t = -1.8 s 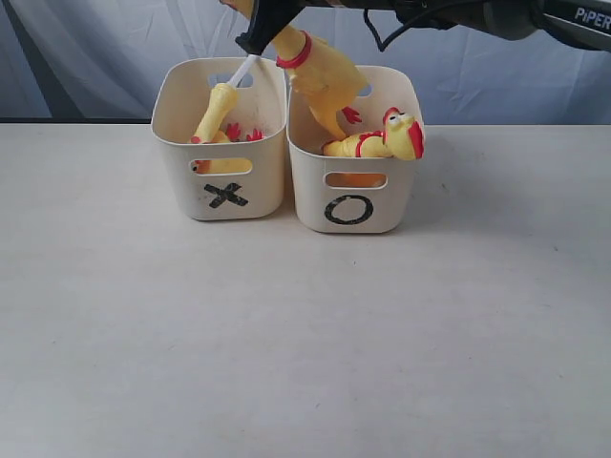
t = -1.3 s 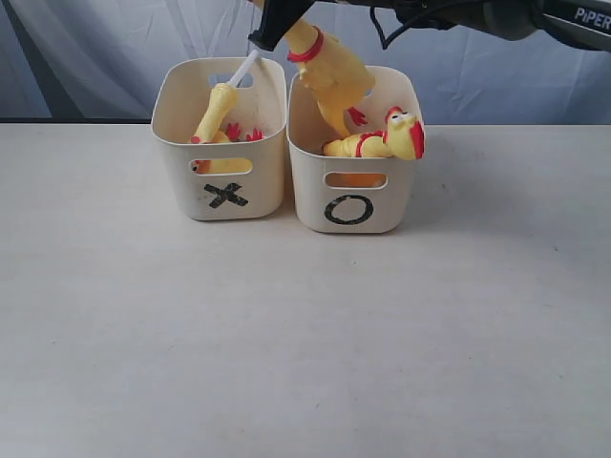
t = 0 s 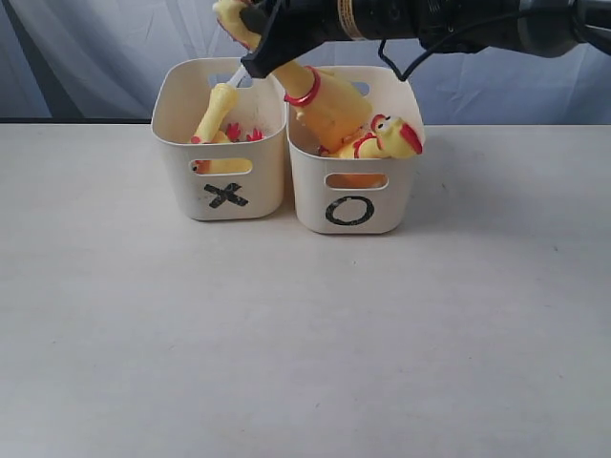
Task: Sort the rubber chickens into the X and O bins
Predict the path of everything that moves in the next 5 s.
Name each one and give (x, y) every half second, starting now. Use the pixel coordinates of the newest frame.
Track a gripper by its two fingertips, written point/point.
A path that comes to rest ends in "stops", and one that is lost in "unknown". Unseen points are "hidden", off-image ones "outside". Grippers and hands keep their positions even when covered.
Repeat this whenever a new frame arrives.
large yellow rubber chicken: (308, 86) (297, 93) stops
robot's right gripper: (245, 20)/(253, 12) (229, 47)/(263, 13) (214, 0)/outside outside outside outside outside outside outside outside outside

